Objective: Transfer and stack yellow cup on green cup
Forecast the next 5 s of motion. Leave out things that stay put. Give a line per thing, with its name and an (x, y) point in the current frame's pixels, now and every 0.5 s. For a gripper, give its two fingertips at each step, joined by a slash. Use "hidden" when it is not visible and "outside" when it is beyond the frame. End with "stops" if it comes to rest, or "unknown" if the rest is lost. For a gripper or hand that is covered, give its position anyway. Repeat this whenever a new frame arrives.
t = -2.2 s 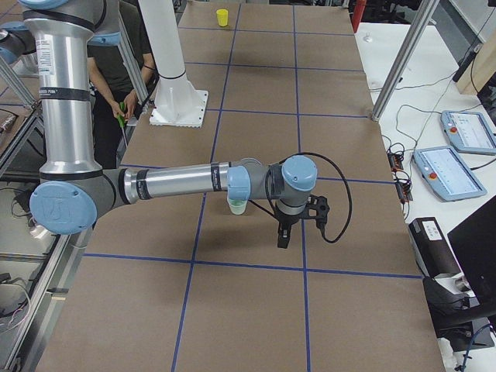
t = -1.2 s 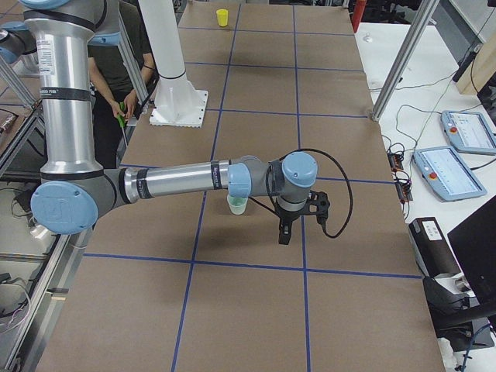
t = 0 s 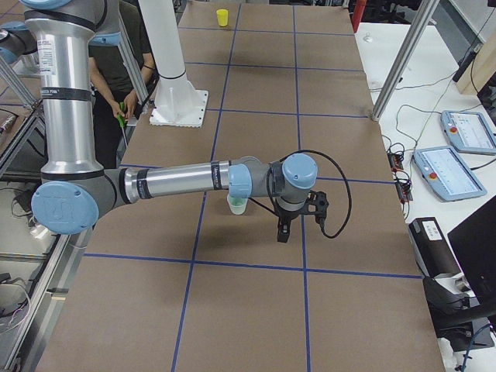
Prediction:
robot's left gripper: outside outside outside outside/(278, 4) (276, 8)/(280, 15) (267, 18)/(275, 26) (250, 21)/(262, 28) (235, 22)/(248, 27) (228, 21)/(241, 23) (226, 19)/(239, 19) (223, 19)/(235, 19)
robot's right gripper: (282, 212)/(280, 237) (282, 211)/(280, 236) (283, 210)/(281, 235) (282, 209)/(281, 234) (281, 208)/(280, 233) (279, 202)/(279, 226) (277, 201)/(277, 224) stops

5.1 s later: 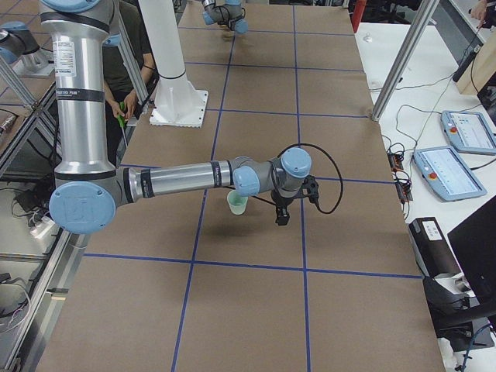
yellow cup: hidden hidden (222, 17) (222, 17) (222, 17) hidden hidden hidden hidden hidden (321, 41)
robot's left gripper: (222, 20)/(234, 19) (220, 20)/(232, 19) (219, 17)/(231, 15) (219, 17)/(230, 15) (218, 17)/(229, 16) (218, 13)/(227, 12) (219, 3)/(227, 3) outside/(240, 1) outside/(268, 1) (290, 10)/(297, 15) (317, 33)/(321, 40)
robot's right gripper: (274, 198)/(278, 221) (274, 199)/(278, 221) (274, 198)/(278, 221) (275, 197)/(279, 220) (274, 197)/(278, 219) (274, 196)/(278, 218) (274, 195)/(277, 218) (277, 193)/(280, 215) (284, 191)/(287, 213) (294, 186)/(299, 208) (305, 183)/(310, 205)

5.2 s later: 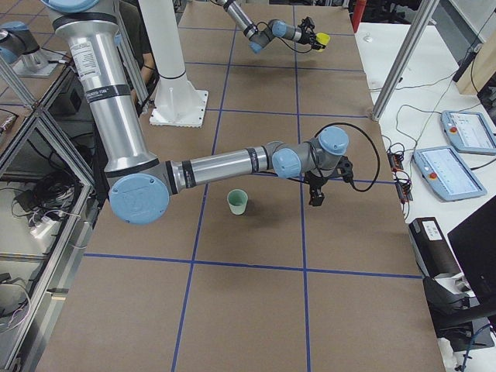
yellow cup: (321, 41) (318, 67) (304, 79) (288, 90) (272, 100) stops
robot's left gripper: (325, 41)/(328, 48) (325, 65)/(324, 70) (308, 83)/(303, 88) (291, 93)/(283, 98) (278, 102)/(269, 105) (278, 101)/(269, 105) (281, 98)/(271, 104) stops
robot's right gripper: (307, 180)/(312, 202) (317, 161)/(321, 182) (316, 130)/(318, 150) (302, 100)/(301, 119) (289, 89)/(287, 107) (280, 87)/(279, 105) (277, 89)/(276, 106) (274, 91)/(273, 108) (273, 93)/(271, 109) stops

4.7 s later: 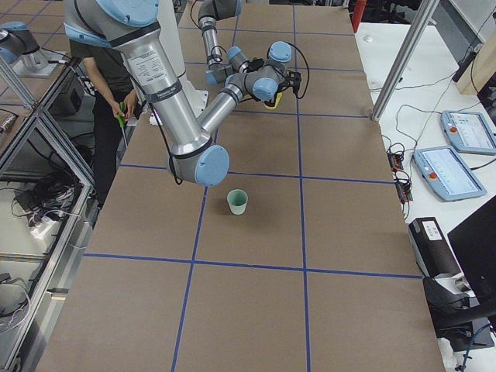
yellow cup: (273, 100) (273, 100) (273, 99) (272, 98) (276, 104) (288, 118) (288, 139) (278, 166) (268, 175) (257, 181) (247, 187)
robot's left gripper: (280, 97)/(270, 104) (280, 97)/(270, 104) (280, 98)/(269, 104) (279, 96)/(265, 104) (278, 96)/(264, 104) (281, 93)/(267, 101) (292, 86)/(280, 97) (313, 78)/(306, 90) (325, 72)/(321, 81) stops
robot's right gripper: (272, 97)/(271, 106) (271, 97)/(271, 104) (271, 98)/(271, 103) (271, 99)/(271, 100) (275, 103)/(275, 104) (288, 117)/(288, 118) (288, 140)/(288, 140) (278, 170)/(277, 171) (255, 187)/(255, 187) (247, 192)/(247, 193) (244, 193)/(244, 194)

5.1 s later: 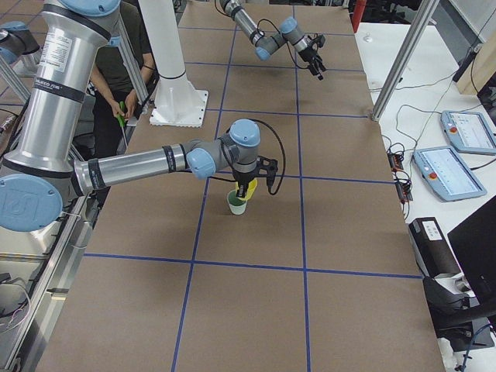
yellow cup: (246, 188) (242, 191) (240, 194) (238, 196) stops
robot's left gripper: (326, 70)/(323, 78) (326, 71)/(323, 78) (326, 71)/(323, 78) (327, 68)/(325, 76) (336, 50)/(335, 60) (340, 26)/(336, 38) (326, 13)/(324, 21) (310, 5)/(307, 12) (295, 4)/(293, 9) (289, 3)/(287, 8) outside/(285, 5)
robot's right gripper: (243, 193)/(243, 194) (240, 194)/(240, 195) (239, 195)/(239, 197) (242, 187)/(238, 203) (262, 176)/(258, 198) (289, 177)/(286, 198) (308, 180)/(307, 202) (317, 177)/(317, 199) (316, 178)/(316, 200) (314, 178)/(314, 200) (309, 185)/(310, 207)

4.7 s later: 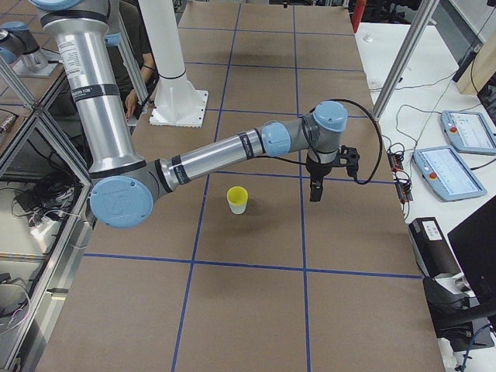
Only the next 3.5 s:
robot's left gripper: (289, 2)/(287, 7) outside/(284, 4) outside outside outside stops
robot's right gripper: (313, 178)/(313, 200) (306, 189)/(307, 212) (301, 196)/(301, 219) (300, 196)/(301, 219) (297, 203)/(298, 226) (295, 203)/(296, 226) (295, 200)/(296, 223) (295, 195)/(296, 219)

